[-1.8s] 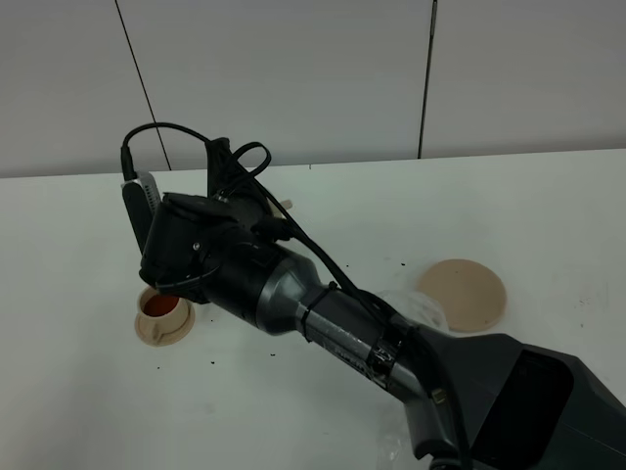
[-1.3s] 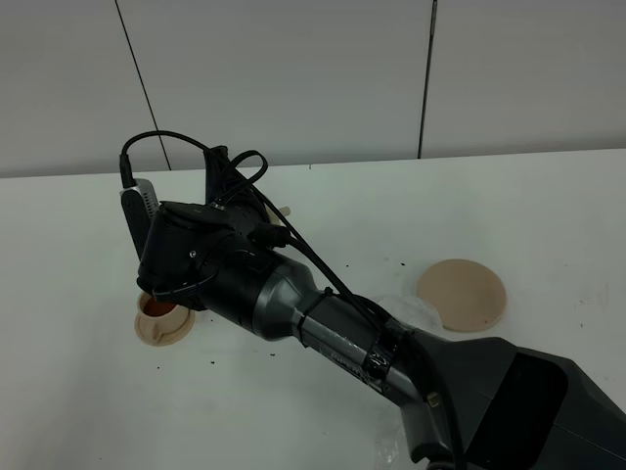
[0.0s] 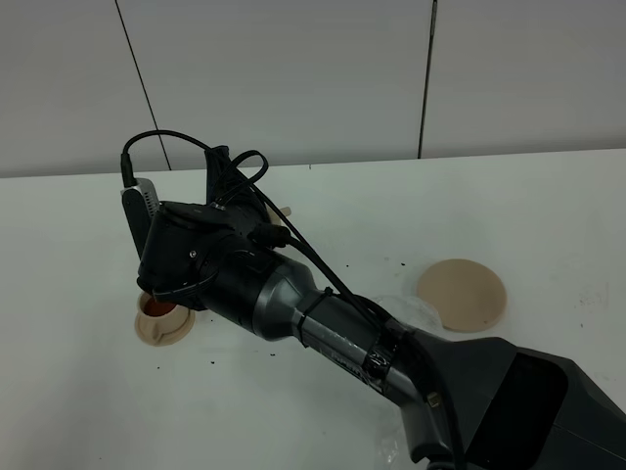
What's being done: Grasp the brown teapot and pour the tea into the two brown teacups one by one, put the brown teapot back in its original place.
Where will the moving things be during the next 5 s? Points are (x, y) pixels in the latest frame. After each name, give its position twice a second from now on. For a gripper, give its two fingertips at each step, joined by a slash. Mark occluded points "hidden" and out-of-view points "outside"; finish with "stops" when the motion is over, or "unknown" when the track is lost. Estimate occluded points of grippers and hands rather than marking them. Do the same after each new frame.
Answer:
brown teapot: (240, 234) (240, 234) (240, 234) (241, 234) (241, 233) (242, 233) (241, 233) (239, 234) hidden hidden (217, 230)
black robot gripper: (272, 245)/(260, 217) (272, 245)/(260, 217) (273, 244)/(261, 217) (273, 244)/(261, 216) (274, 243)/(262, 216) (274, 243)/(262, 215) (274, 243)/(262, 216) (272, 249)/(260, 220) (268, 260)/(253, 226) (266, 262)/(250, 223) (264, 264)/(246, 220)

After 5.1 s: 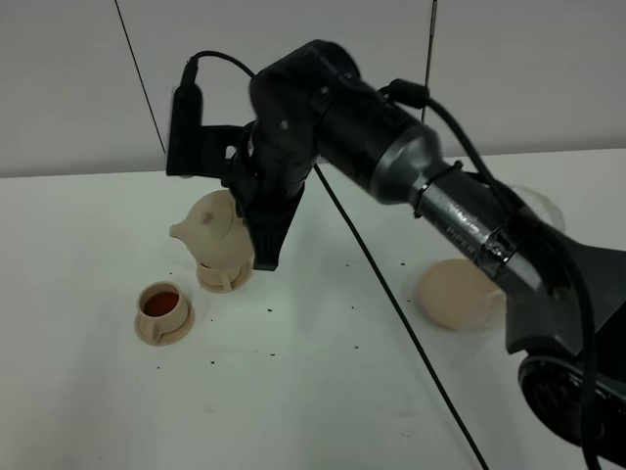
brown teapot: (217, 230) (219, 226) (218, 228) (239, 219) (284, 205) (306, 148) (313, 143) (316, 146) (322, 172) (349, 198) (388, 203)
black robot gripper: (263, 264)/(246, 219) (279, 248)/(257, 215) (281, 247)/(256, 218) (297, 237)/(275, 210) (331, 220)/(317, 197) (352, 170)/(342, 143) (358, 165)/(348, 138) (360, 166)/(350, 141) (363, 185)/(354, 166) (388, 210)/(380, 192) (429, 229)/(421, 204)

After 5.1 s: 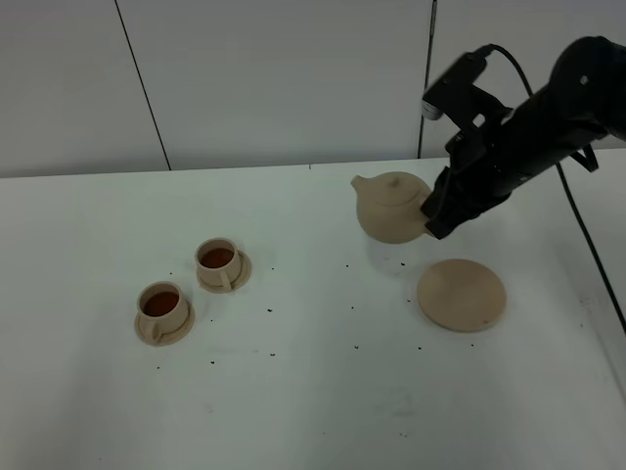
brown teapot: (394, 207) (416, 226) (436, 243) (448, 255) (458, 262) (467, 265) (474, 268) (474, 269) (473, 273) (465, 276) (457, 284)
black robot gripper: (435, 234)/(427, 209) (451, 260)/(447, 231) (464, 282)/(465, 251) (469, 295)/(475, 264) (475, 305)/(484, 272) (482, 313)/(492, 278) (487, 319)/(499, 283) (486, 320)/(498, 285) (484, 322)/(497, 287) (480, 324)/(490, 290) (474, 330)/(482, 298)

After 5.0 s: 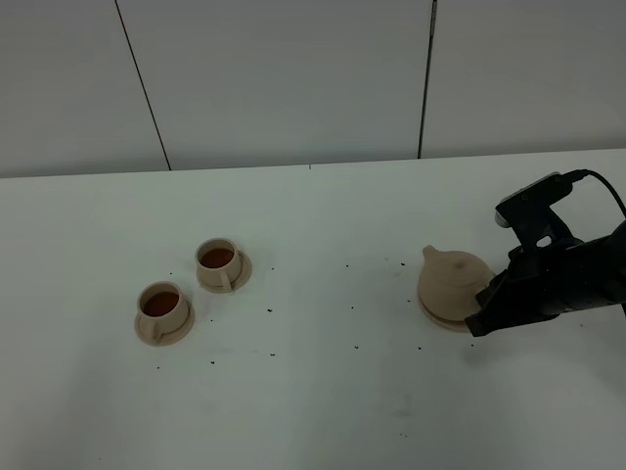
black robot gripper: (473, 331)/(481, 299) (475, 327)/(484, 294) (475, 330)/(483, 298) (475, 331)/(483, 299) (475, 331)/(483, 298) (474, 329)/(482, 298) (472, 329)/(479, 300) (471, 329)/(473, 304) (484, 282)/(485, 253) (507, 225)/(508, 186) (538, 194)/(540, 141)

